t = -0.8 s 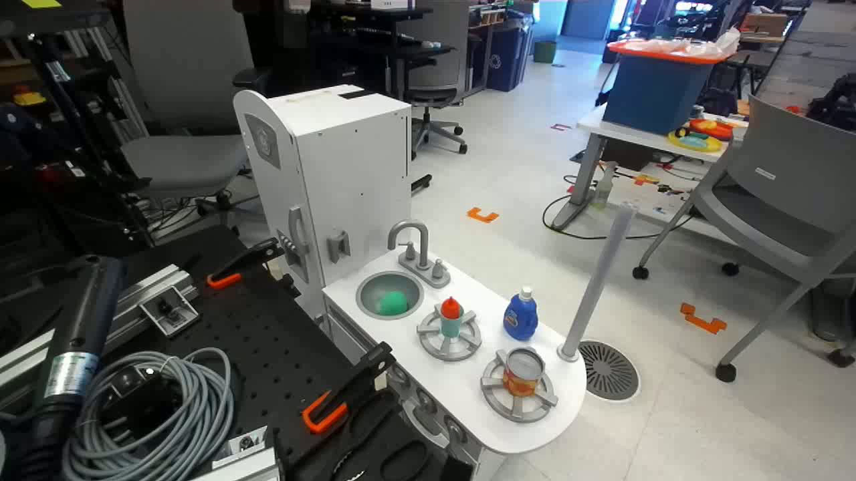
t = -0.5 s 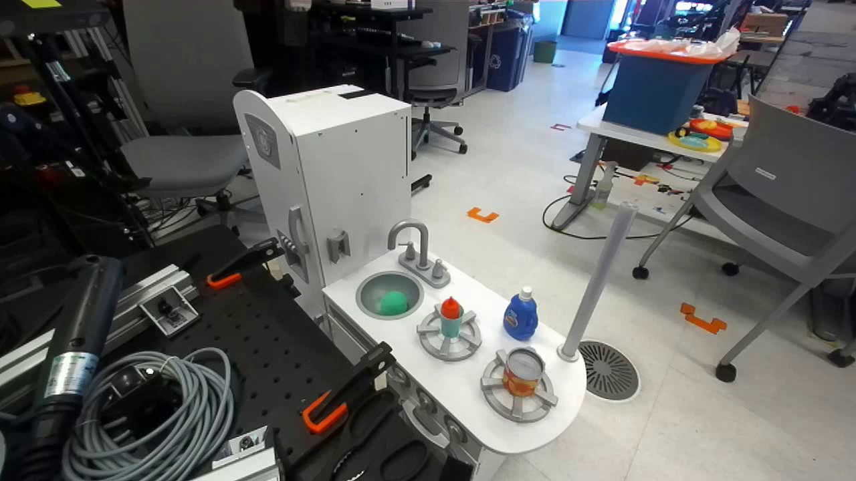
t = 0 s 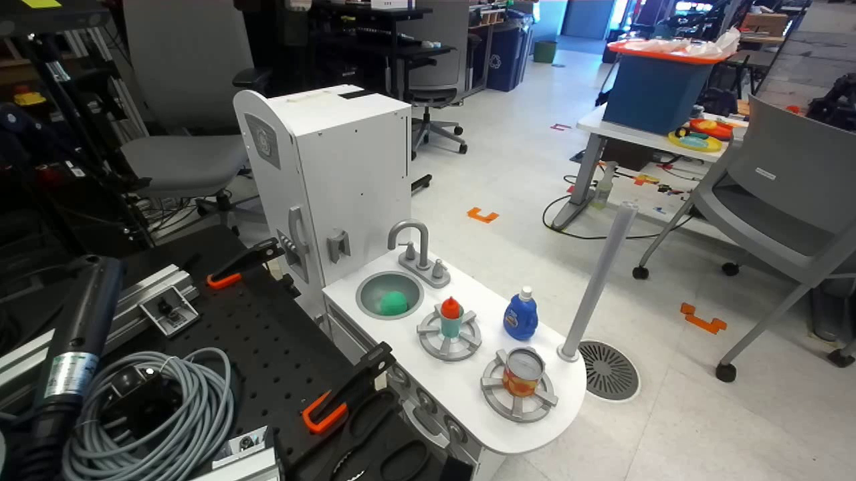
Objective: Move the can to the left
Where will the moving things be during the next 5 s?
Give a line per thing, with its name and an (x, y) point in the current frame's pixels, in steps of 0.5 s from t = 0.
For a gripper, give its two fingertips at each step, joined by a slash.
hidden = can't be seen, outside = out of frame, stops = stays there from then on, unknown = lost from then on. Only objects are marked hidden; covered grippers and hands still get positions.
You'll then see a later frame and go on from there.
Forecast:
orange can with gray lid: (523, 373) (523, 373) (523, 373) (523, 373) (523, 373) (522, 372) (521, 371) (515, 369) (487, 364) (464, 364) (461, 381)
black robot gripper: outside outside (424, 156)/(457, 187) (447, 208)/(478, 240) (478, 278)/(505, 312) (496, 318)/(521, 352) (504, 338)/(529, 370) (505, 354)/(529, 384) (478, 352)/(498, 381) (456, 355)/(473, 381) (454, 371)/(471, 398)

